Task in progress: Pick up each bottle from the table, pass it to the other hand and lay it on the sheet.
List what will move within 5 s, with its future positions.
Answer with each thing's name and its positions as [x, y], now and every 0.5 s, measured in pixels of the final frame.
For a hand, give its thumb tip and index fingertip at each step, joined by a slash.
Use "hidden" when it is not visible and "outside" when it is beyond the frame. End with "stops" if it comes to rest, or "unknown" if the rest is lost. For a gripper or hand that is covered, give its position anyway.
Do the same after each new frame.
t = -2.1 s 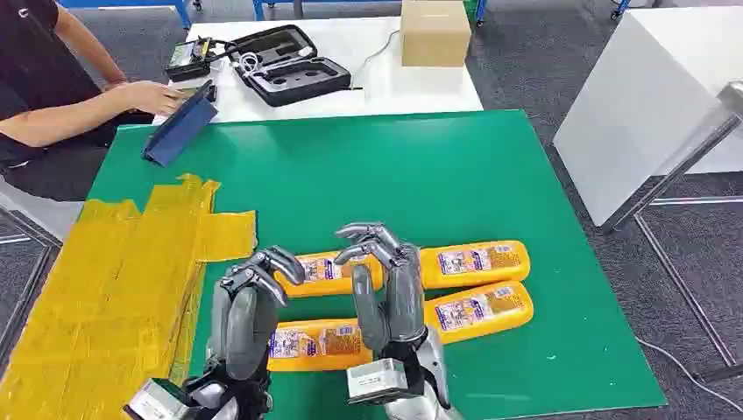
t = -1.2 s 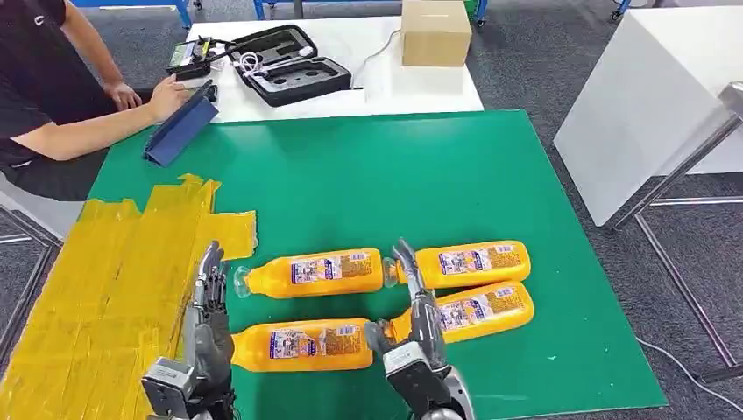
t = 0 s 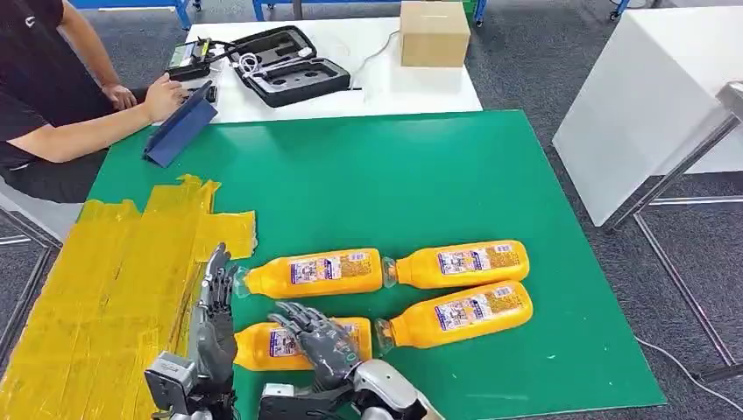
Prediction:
orange detergent bottle: [297, 346] [295, 346] [294, 346] [292, 345] [289, 332] [283, 322] [275, 321] [267, 330] [248, 341] [241, 343] [241, 341]
left robot hand: [226, 299]/[225, 245] [213, 309]/[204, 249] [200, 319]/[182, 253] [125, 357]/[93, 303] [37, 387]/[8, 373] [97, 368]/[85, 347] [202, 346]/[200, 293] [235, 354]/[224, 294] [244, 355]/[238, 283] [241, 359]/[236, 285] [246, 352]/[246, 298]
right robot hand: [279, 374]/[268, 316] [278, 373]/[269, 318] [277, 372]/[271, 320] [277, 371]/[273, 321] [279, 361]/[276, 307] [284, 355]/[277, 293] [290, 359]/[275, 288] [286, 367]/[264, 299] [267, 374]/[247, 313] [255, 374]/[234, 312] [255, 371]/[232, 306]
human hand on the left: [167, 77]/[186, 92] [168, 82]/[186, 96] [169, 87]/[186, 101] [171, 92]/[187, 106] [171, 93]/[188, 107] [168, 89]/[185, 103] stops
human hand on the right: [106, 96]/[122, 110] [108, 102]/[123, 115] [111, 108]/[125, 120] [114, 113]/[127, 125] [111, 113]/[124, 124] [107, 108]/[120, 120] stops

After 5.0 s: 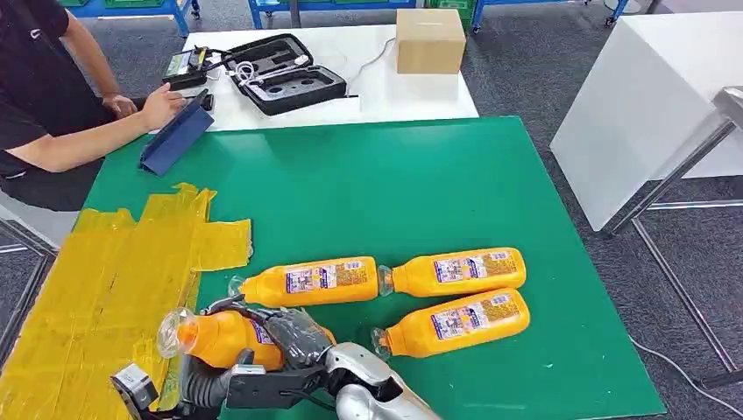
orange detergent bottle: [241, 341] [241, 340] [191, 323] [164, 305] [217, 287] [214, 275] [216, 265] [225, 259] [231, 254] [231, 255] [223, 256]
orange detergent bottle: [308, 282] [308, 282] [308, 282] [308, 282] [310, 280] [317, 275] [317, 280] [321, 280] [328, 281] [336, 279] [327, 267]
orange detergent bottle: [457, 271] [457, 271] [457, 271] [457, 271] [458, 271] [462, 270] [463, 270] [467, 270] [473, 270] [484, 269] [490, 268]
left robot hand: [246, 352]/[246, 298] [251, 352]/[250, 297] [223, 323]/[197, 274] [211, 301]/[172, 255] [251, 301]/[244, 247] [252, 287]/[242, 228] [247, 273]/[220, 215] [244, 271]/[219, 217] [230, 271]/[207, 218] [178, 285]/[156, 222] [160, 311]/[138, 260]
right robot hand: [255, 371]/[232, 306] [258, 371]/[232, 304] [275, 339]/[274, 273] [287, 313]/[307, 249] [277, 309]/[298, 250] [274, 292]/[281, 238] [277, 300]/[300, 248] [278, 301]/[308, 254] [287, 303]/[318, 259] [319, 300]/[333, 258] [313, 293]/[327, 243]
human hand on the left: [167, 85]/[185, 100] [168, 85]/[187, 100] [169, 85]/[187, 99] [169, 86]/[187, 98] [167, 85]/[186, 97] [164, 86]/[180, 100] [164, 88]/[180, 103] [166, 87]/[182, 103] [167, 87]/[184, 102] [159, 83]/[174, 98] [123, 87]/[133, 96]

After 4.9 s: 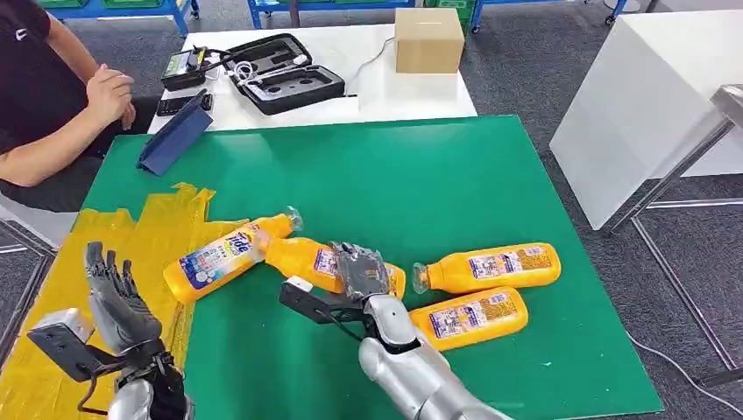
orange detergent bottle: [229, 256] [202, 256] [176, 255] [166, 239] [180, 129] [200, 99] [204, 99] [204, 99] [204, 99] [204, 99] [210, 101]
orange detergent bottle: [331, 267] [310, 266] [290, 266] [263, 291] [228, 316] [216, 323] [202, 314] [157, 307] [149, 318] [207, 329] [221, 316]
left robot hand: [149, 311]/[125, 260] [205, 311]/[189, 262] [260, 311]/[252, 264] [266, 317]/[254, 252] [241, 325]/[234, 268] [232, 324]/[235, 282] [228, 316]/[221, 273] [201, 301]/[163, 263] [193, 312]/[154, 274] [232, 348]/[229, 297] [238, 336]/[243, 285]
right robot hand: [316, 292]/[331, 244] [304, 298]/[311, 239] [293, 303]/[292, 235] [270, 325]/[265, 258] [243, 347]/[230, 284] [235, 354]/[217, 292] [235, 352]/[227, 278] [256, 344]/[269, 255] [318, 354]/[337, 267] [410, 399]/[424, 318] [462, 406]/[470, 320]
human hand on the left: [121, 73]/[132, 80] [132, 142]/[138, 158] [144, 211]/[143, 236] [157, 214]/[144, 251] [167, 119]/[182, 133] [182, 90]/[207, 100] [174, 88]/[195, 99] [164, 87]/[181, 99] stops
human hand on the right: [115, 117]/[127, 129] [115, 115]/[127, 128] [116, 112]/[128, 127] [114, 110]/[127, 125] [108, 103]/[124, 113] [105, 100]/[121, 109] [108, 102]/[123, 112] [111, 103]/[124, 115] stops

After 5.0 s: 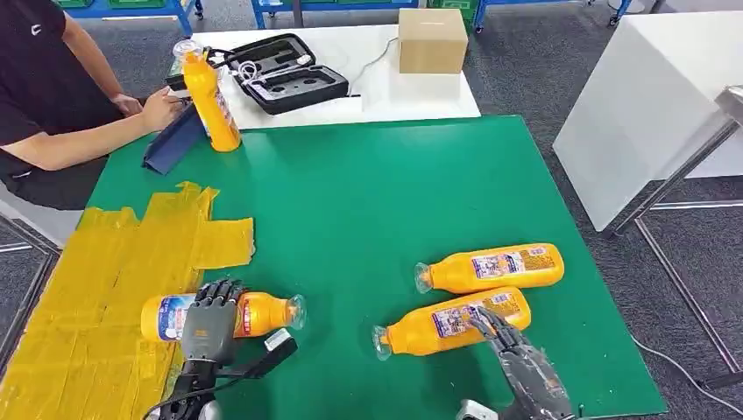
orange detergent bottle: [221, 316] [224, 296] [222, 297] [222, 297] [223, 297] [227, 300] [224, 302] [154, 260] [113, 205] [118, 161] [172, 123]
orange detergent bottle: [455, 323] [457, 323] [457, 323] [450, 325] [439, 337] [464, 374] [435, 357] [399, 331] [375, 321] [345, 310] [326, 302]
left robot hand: [238, 336]/[243, 285] [247, 318]/[232, 255] [239, 303]/[214, 255] [216, 298]/[200, 252] [203, 296]/[190, 245] [215, 284]/[204, 233] [206, 291]/[205, 236] [203, 325]/[211, 262] [224, 340]/[230, 276] [253, 337]/[251, 276] [266, 338]/[254, 261]
right robot hand: [462, 406]/[470, 320] [488, 371]/[504, 291] [484, 359]/[503, 289] [473, 353]/[490, 289] [461, 357]/[471, 296] [488, 388]/[494, 331] [471, 375]/[467, 320] [440, 355]/[427, 301] [413, 352]/[399, 293] [380, 349]/[368, 282] [361, 343]/[350, 273]
human hand on the left: [167, 88]/[183, 102] [175, 94]/[192, 104] [169, 88]/[186, 100] [169, 88]/[186, 101] [164, 92]/[179, 104] [135, 108]/[146, 115] [149, 220]/[147, 240] [107, 243]/[96, 271] [79, 181]/[78, 207] [98, 132]/[116, 154] [158, 103]/[181, 119]
human hand on the right: [116, 107]/[129, 117] [122, 109]/[135, 119] [117, 105]/[131, 116] [116, 105]/[130, 115] [118, 107]/[130, 118] [119, 113]/[133, 127] [117, 117]/[130, 133] [115, 113]/[126, 129] [111, 106]/[123, 120] [106, 99]/[120, 112] [105, 99]/[121, 109]

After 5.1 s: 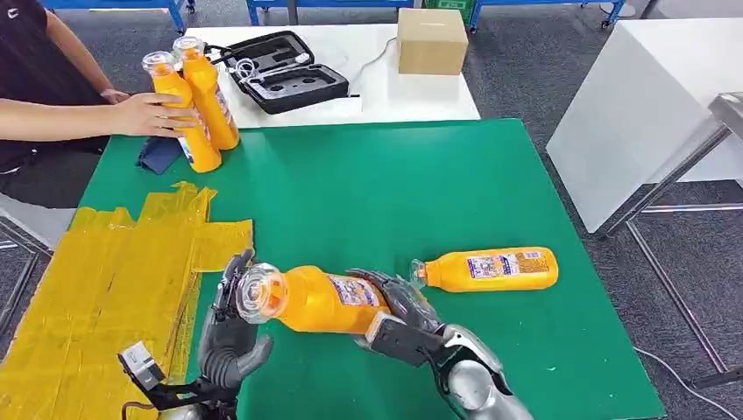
orange detergent bottle: [323, 301] [316, 263] [264, 266] [200, 296] [182, 321] [179, 325] [194, 317] [236, 297] [223, 307] [208, 301] [206, 297]
left robot hand: [268, 339]/[254, 258] [279, 346]/[273, 282] [275, 338]/[263, 275] [251, 334]/[236, 253] [235, 343]/[226, 271] [232, 345]/[238, 288] [233, 341]/[236, 285] [238, 328]/[225, 270] [235, 326]/[221, 278] [222, 320]/[206, 269] [226, 316]/[206, 253]
right robot hand: [358, 341]/[347, 271] [355, 304]/[346, 237] [311, 300]/[300, 240] [248, 324]/[241, 267] [229, 343]/[226, 285] [226, 349]/[216, 291] [234, 346]/[210, 286] [286, 331]/[284, 259] [387, 333]/[388, 253] [447, 342]/[448, 261] [463, 332]/[468, 253]
human hand on the left: [172, 99]/[195, 113] [135, 93]/[137, 71] [151, 93]/[166, 107] stops

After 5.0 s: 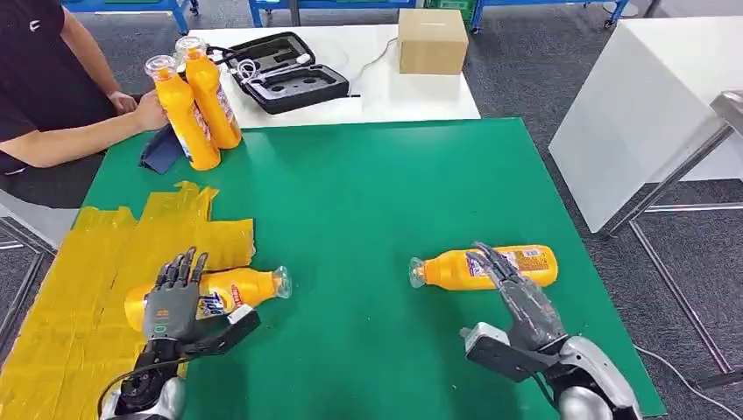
orange detergent bottle: [206, 297] [214, 305] [223, 328] [225, 335] [226, 336] [227, 336] [221, 337] [180, 341] [156, 273] [132, 206] [108, 138]
orange detergent bottle: [488, 268] [488, 268] [488, 268] [488, 268] [489, 275] [496, 293] [502, 304] [483, 294] [426, 283] [368, 273] [311, 262]
left robot hand: [226, 316]/[206, 253] [230, 305]/[192, 246] [194, 296]/[142, 237] [186, 299]/[137, 236] [191, 297]/[145, 232] [199, 292]/[157, 225] [204, 291]/[165, 225] [195, 295]/[165, 230] [212, 307]/[197, 244] [228, 319]/[228, 259] [245, 332]/[260, 274]
right robot hand: [463, 332]/[468, 253] [488, 311]/[496, 236] [499, 298]/[517, 230] [508, 282]/[529, 220] [516, 295]/[526, 236] [530, 322]/[529, 272] [536, 327]/[542, 279] [517, 319]/[521, 271] [458, 319]/[464, 265] [400, 318]/[406, 258] [341, 318]/[348, 251]
human hand on the left: [152, 92]/[167, 107] [152, 91]/[167, 107] [153, 88]/[168, 106] [153, 87]/[168, 104] [144, 86]/[160, 99] [132, 142]/[142, 160] [135, 266]/[125, 310] [124, 311]/[114, 361] [112, 251]/[114, 291] [100, 192]/[114, 222] [88, 132]/[114, 152]
human hand on the right: [114, 103]/[127, 115] [114, 102]/[127, 114] [115, 102]/[128, 114] [115, 102]/[128, 114] [116, 104]/[129, 116] [121, 109]/[132, 121] [125, 113]/[134, 128] [122, 114]/[132, 129] [120, 112]/[131, 126] stops

